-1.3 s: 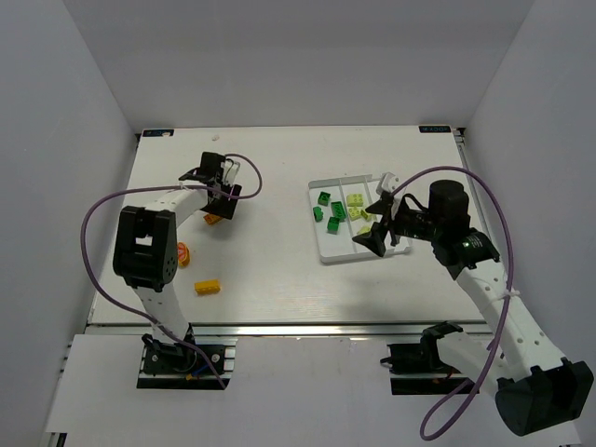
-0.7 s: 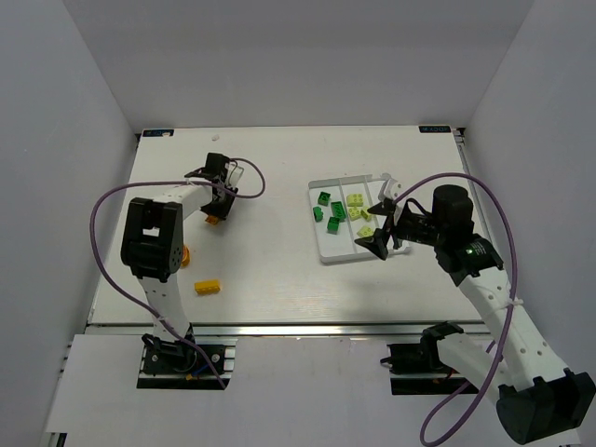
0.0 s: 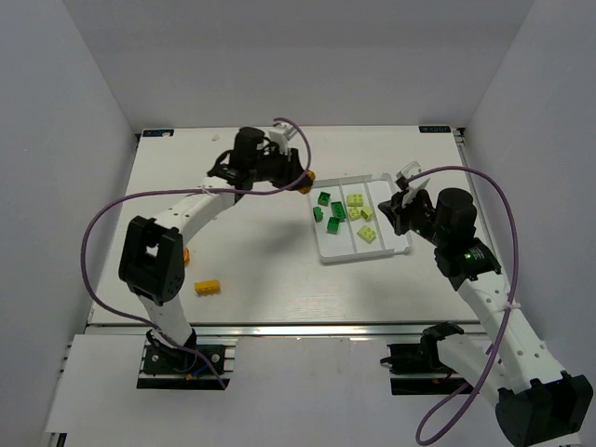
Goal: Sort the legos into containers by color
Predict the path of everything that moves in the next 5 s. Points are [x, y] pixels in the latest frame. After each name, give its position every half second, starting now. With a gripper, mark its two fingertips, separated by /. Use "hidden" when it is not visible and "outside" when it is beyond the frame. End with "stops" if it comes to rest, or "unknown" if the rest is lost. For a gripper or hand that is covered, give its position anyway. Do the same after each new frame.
orange rectangular lego brick: [306, 182] [383, 194] [390, 198] [387, 221] [387, 221] [387, 221] [387, 221] [387, 221] [387, 221] hidden [387, 221]
yellow-orange rectangular lego brick: [207, 287] hidden [207, 287] [207, 287] [207, 287] [207, 287] [207, 287] [226, 266] [244, 245] [319, 211] [382, 197]
robot's left gripper: [305, 180]/[313, 183] [382, 193]/[389, 194] [388, 190]/[399, 190] [375, 190]/[380, 190] [250, 171]/[276, 168] [161, 235]/[190, 221] [142, 242]/[168, 226] [142, 243]/[167, 226] [143, 242]/[168, 226] [160, 237]/[189, 224] [168, 235]/[198, 223]
robot's right gripper: [379, 204]/[379, 204] [387, 199]/[387, 199] [386, 201]/[386, 201] [383, 205]/[387, 202] [351, 259]/[357, 228] [281, 280]/[274, 251] [226, 290]/[219, 264] [214, 296]/[211, 284] [245, 258]/[246, 250] [355, 209]/[361, 205] [382, 207]/[390, 204]

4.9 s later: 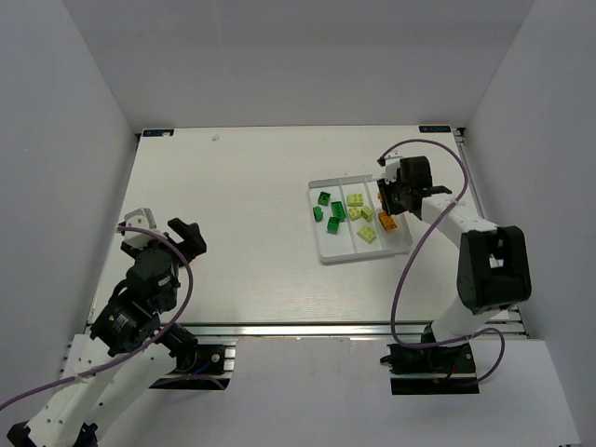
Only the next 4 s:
rounded orange lego piece: hidden hidden [183, 255] [208, 242] [235, 228] [271, 215] [315, 213] [355, 210] [392, 208]
robot's left gripper: [165, 236]/[195, 223] [180, 236]/[212, 226] [172, 245]/[201, 234] [165, 255]/[192, 244] [176, 255]/[190, 249] [263, 216]/[272, 215] [363, 202]/[372, 202] [383, 200]/[397, 199] [371, 189]/[373, 189]
robot's right gripper: [383, 207]/[390, 204] [380, 199]/[396, 193] [365, 220]/[376, 206] [364, 233]/[377, 214] [365, 232]/[379, 213] [376, 216]/[381, 212] [397, 203]/[397, 203] [401, 202]/[401, 202] [391, 208]/[412, 198]

